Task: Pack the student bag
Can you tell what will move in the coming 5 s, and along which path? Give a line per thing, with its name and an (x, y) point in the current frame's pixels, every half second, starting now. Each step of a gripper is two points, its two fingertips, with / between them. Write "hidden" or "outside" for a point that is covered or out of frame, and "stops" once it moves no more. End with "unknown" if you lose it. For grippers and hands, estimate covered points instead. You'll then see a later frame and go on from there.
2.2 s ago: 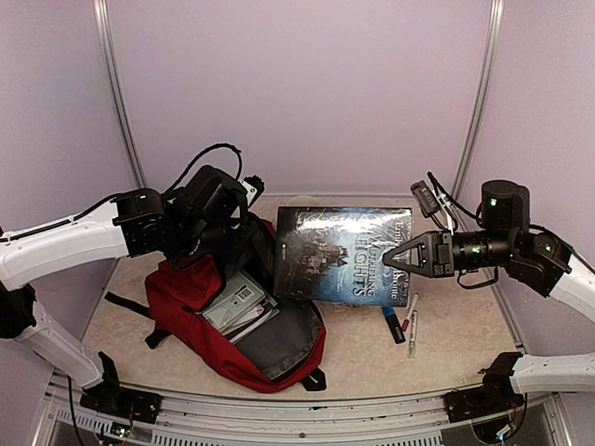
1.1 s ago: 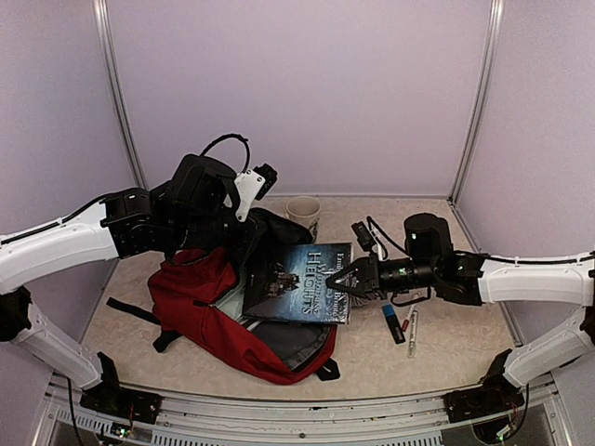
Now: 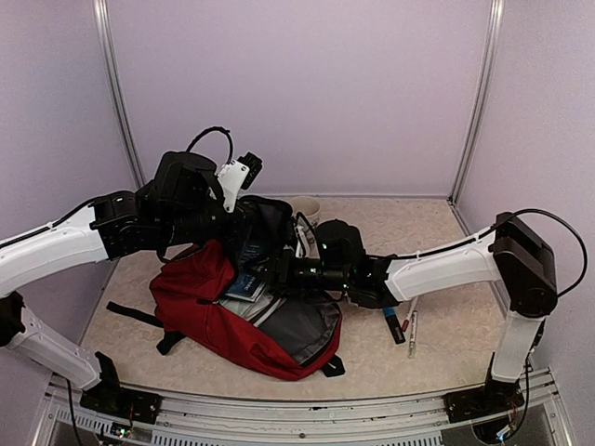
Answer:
blue Wuthering Heights book: (234, 272) (245, 283) (251, 285) (251, 285) (251, 285) (254, 284) (262, 280) (262, 280) (262, 281) hidden hidden
red backpack: (245, 295) (244, 295) (245, 301) (245, 301) (245, 301) (250, 299) (260, 293) (260, 292) (261, 296) (265, 304) (264, 305)
robot's left gripper: (258, 216)/(258, 217) (256, 214)/(257, 214) (255, 221)/(280, 240) (210, 211)/(244, 220) (154, 255)/(183, 243) (160, 263)/(188, 252) (169, 274)/(194, 264) (176, 282)/(200, 273) (180, 285)/(201, 277) (189, 297)/(208, 289) (174, 288)/(201, 278)
robot's right gripper: (244, 268)/(260, 276) (272, 282)/(293, 279) (335, 267)/(354, 267) (330, 268)/(349, 262) (321, 306)/(345, 298) (336, 303)/(336, 303) (346, 264)/(347, 264) (364, 260)/(379, 259) (337, 299)/(352, 299) (351, 270)/(369, 269) (317, 275)/(332, 264)

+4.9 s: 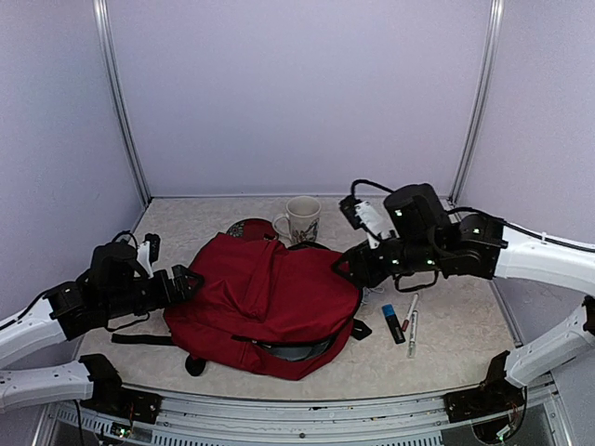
robot's left gripper: (175, 289)/(202, 279) (174, 299)/(201, 287) (184, 299)/(199, 292) (189, 297)/(192, 295) (188, 296)/(192, 295) (188, 295)/(191, 294) (188, 294)/(189, 293) (187, 291)/(187, 291) (185, 289)/(186, 289) (174, 272)/(202, 268) (274, 315)/(290, 352)
robot's right gripper: (332, 269)/(347, 259) (240, 364)/(246, 346) (238, 363)/(241, 346) (236, 352)/(240, 337) (242, 339)/(244, 327) (246, 343)/(244, 334) (245, 331)/(245, 331) (273, 343)/(273, 343) (332, 325)/(332, 325) (326, 315)/(326, 315) (327, 305)/(327, 305)

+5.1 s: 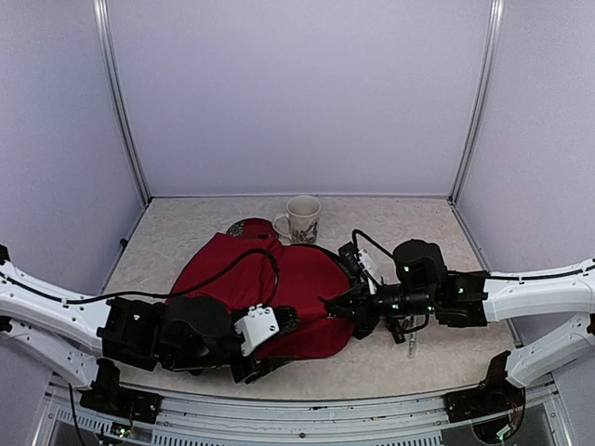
red backpack: (261, 299) (261, 299) (263, 298) (262, 297) (262, 300) (260, 303) (257, 304) (254, 306) (251, 308) stops
robot's left gripper: (281, 326)/(293, 358) (292, 328)/(295, 335) (287, 331)/(287, 331) (275, 352)/(275, 352) (311, 308)/(326, 353) (328, 295)/(347, 324) (322, 330)/(322, 332) (297, 338)/(297, 340) (284, 326)/(294, 363) (307, 296)/(322, 317) (316, 325)/(316, 326)
robot's right gripper: (328, 305)/(328, 305) (332, 303)/(332, 303) (366, 276)/(366, 276) (365, 256)/(365, 256) (352, 257)/(352, 257) (354, 254)/(354, 254) (350, 254)/(350, 254) (317, 256)/(317, 256) (312, 259)/(312, 259) (326, 256)/(326, 256) (323, 250)/(323, 250)

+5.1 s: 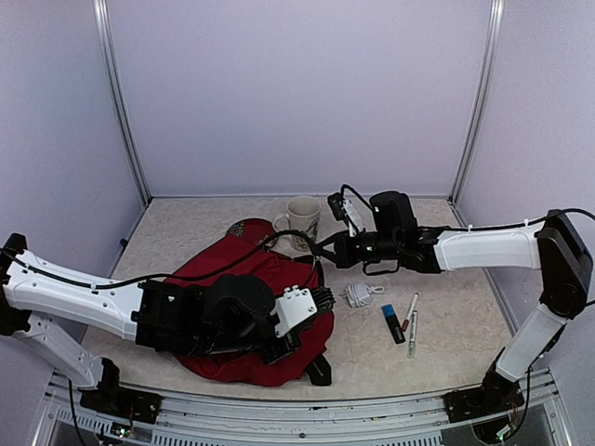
red backpack: (246, 310) (238, 312) (234, 313) (231, 314) (239, 317) (240, 319) (239, 318) (239, 318) (239, 319) (240, 320) (257, 320)
robot's left gripper: (310, 326)/(311, 327) (280, 332)/(280, 334) (274, 333)/(274, 334) (258, 329)/(262, 341) (280, 326)/(297, 379) (286, 316)/(305, 350) (283, 347)/(290, 364) (283, 349)/(284, 351) (277, 297)/(299, 339) (196, 229)/(228, 230) (202, 267)/(225, 266)
robot's right gripper: (318, 247)/(318, 247) (300, 242)/(300, 242) (284, 238)/(284, 238) (278, 238)/(278, 238) (295, 254)/(295, 254) (296, 253)/(296, 253) (289, 244)/(289, 244) (278, 246)/(278, 246) (290, 214)/(314, 207) (294, 294)/(323, 280) (318, 303)/(318, 303)

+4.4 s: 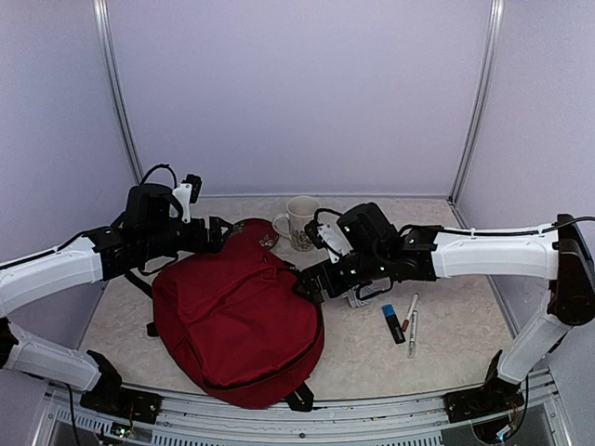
red backpack: (240, 320) (251, 320) (291, 322) (291, 328) (283, 325) (281, 322) (277, 316) (267, 311) (257, 308) stops
robot's left gripper: (200, 226)/(232, 229) (199, 265)/(225, 264) (248, 316)/(248, 317) (250, 320)/(267, 357) (192, 226)/(225, 236) (222, 258)/(246, 274) (245, 271)/(245, 272) (237, 263)/(238, 264) (234, 257)/(235, 257) stops
robot's right gripper: (293, 291)/(323, 276) (315, 305)/(316, 305) (327, 254)/(328, 254) (312, 244)/(312, 243) (304, 243)/(304, 242) (300, 236)/(300, 236) (298, 222)/(299, 219) (305, 183)/(319, 176) (253, 269)/(259, 248) (255, 274)/(259, 254) (253, 270)/(253, 268)

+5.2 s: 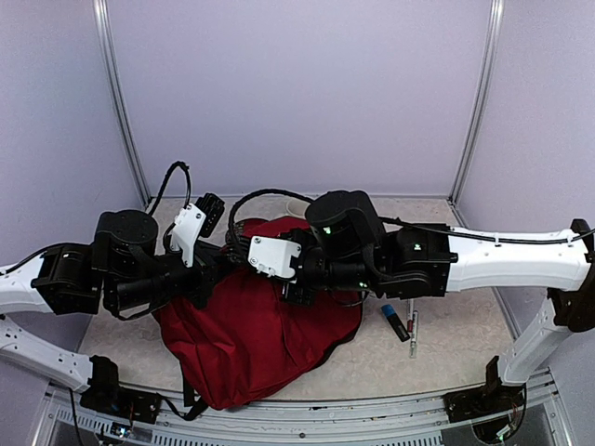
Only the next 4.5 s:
red backpack: (257, 308) (257, 308) (257, 308) (254, 307) (254, 307) (254, 307) (254, 306) (251, 304) (245, 300) (245, 300)
robot's left gripper: (236, 256)/(237, 256) (236, 256)/(237, 257) (234, 254)/(234, 255) (233, 254)/(234, 254) (232, 253)/(233, 254) (232, 254)/(233, 255) (232, 254)/(233, 254) (226, 248)/(227, 248) (219, 242)/(220, 243) (216, 240)/(217, 241)
robot's right gripper: (253, 271)/(254, 269) (256, 277)/(257, 270) (249, 278)/(252, 265) (242, 296)/(242, 282) (253, 295)/(252, 264) (259, 303)/(251, 285) (254, 283)/(250, 277) (248, 285)/(248, 285) (260, 325)/(260, 325) (279, 368)/(279, 368)

